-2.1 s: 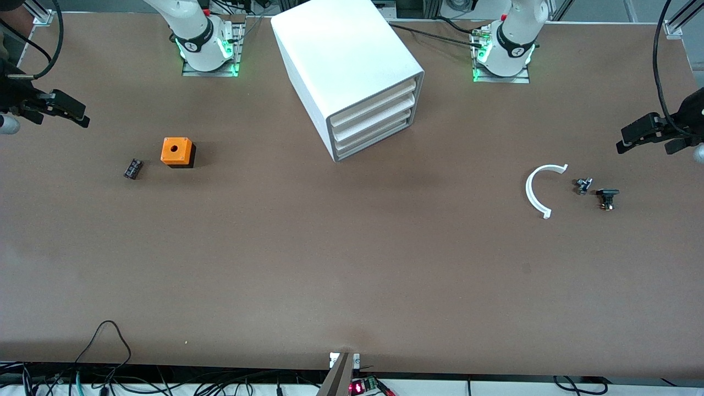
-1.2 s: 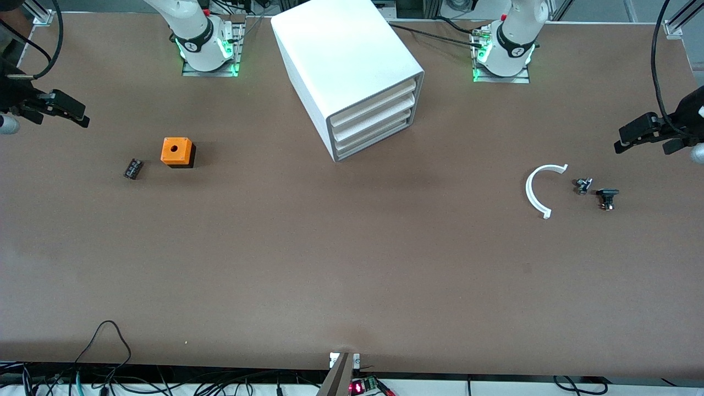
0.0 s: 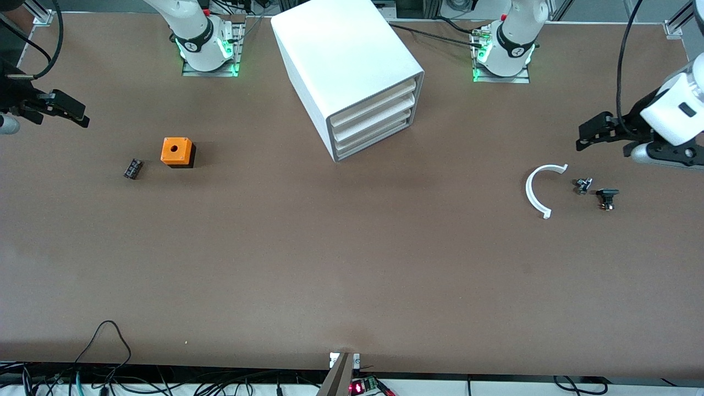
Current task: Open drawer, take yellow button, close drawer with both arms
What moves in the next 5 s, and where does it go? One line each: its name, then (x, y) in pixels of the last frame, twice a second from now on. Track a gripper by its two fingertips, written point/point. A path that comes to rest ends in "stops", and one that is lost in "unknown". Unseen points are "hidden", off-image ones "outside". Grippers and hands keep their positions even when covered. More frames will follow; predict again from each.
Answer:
white cabinet drawer: (351, 62) (351, 62) (351, 62) (351, 62) (351, 62) (355, 68) (361, 79) (367, 90) (381, 112) (389, 125) (389, 125)
yellow push button with dark body: hidden hidden hidden hidden hidden hidden hidden (376, 116) (391, 138) (399, 152) (399, 152)
robot's left gripper: (578, 147)/(621, 152) (534, 150)/(571, 158) (497, 146)/(521, 156) (455, 131)/(467, 142) (419, 106)/(425, 117) (395, 91)/(402, 103) (389, 89)/(392, 93) (406, 115)/(407, 117) (431, 152)/(434, 155) (463, 173)/(473, 183) (513, 188)/(529, 200)
robot's right gripper: (43, 121)/(86, 124) (55, 130)/(96, 133) (64, 141)/(105, 143) (79, 142)/(119, 142) (107, 138)/(148, 134) (116, 141)/(155, 128) (118, 143)/(155, 126) (116, 145)/(152, 125) (119, 148)/(155, 128) (160, 166)/(190, 141) (260, 176)/(280, 142)

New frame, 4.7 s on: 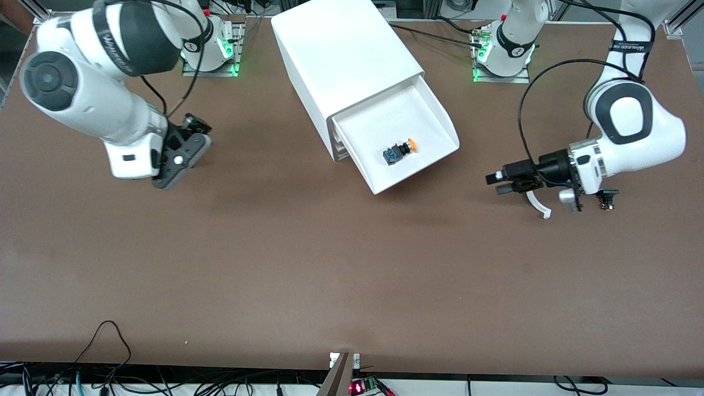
robot's left gripper: (488, 183)/(498, 192) (534, 189)/(556, 204) (607, 168)/(643, 183) (625, 151)/(666, 155) (617, 150)/(661, 149) (623, 150)/(668, 149) (626, 150)/(670, 148) (626, 150)/(670, 148) (626, 150)/(670, 148) (624, 150)/(669, 149) (585, 174)/(627, 175)
robot's right gripper: (182, 173)/(209, 144) (295, 174)/(312, 138) (357, 183)/(360, 147) (382, 170)/(376, 137) (381, 169)/(372, 137) (387, 171)/(377, 140) (392, 168)/(382, 138) (392, 166)/(383, 141) (391, 161)/(386, 147) (392, 161)/(388, 148) (395, 158)/(396, 144)

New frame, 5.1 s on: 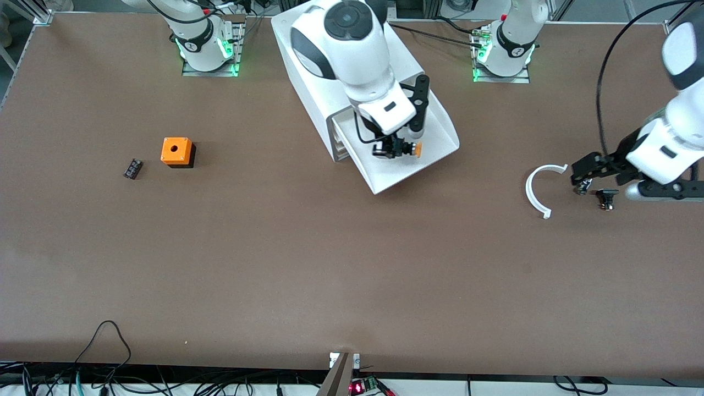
white cabinet drawer: (389, 125) (389, 125) (389, 125) (384, 117) (365, 86) (356, 71) (352, 64) stops
yellow push button with dark body: (404, 148) (338, 189) (240, 220) hidden (168, 212) (167, 205) stops
robot's left gripper: (575, 181)/(616, 181) (500, 201)/(534, 196) (439, 196)/(468, 186) (409, 174)/(438, 166) (386, 147)/(416, 144) (375, 133)/(405, 131) (373, 125)/(403, 123) (394, 150)/(424, 144) (484, 183)/(514, 168) (571, 162)/(609, 151) (592, 145)/(637, 141)
robot's right gripper: (391, 157)/(393, 143) (318, 185)/(332, 174) (228, 207)/(244, 204) (166, 208)/(181, 205) (156, 205)/(169, 200) (156, 198)/(168, 194) (146, 199)/(171, 192) (139, 199)/(171, 194) (129, 174)/(168, 173) (72, 167)/(119, 171) (54, 158)/(100, 164)

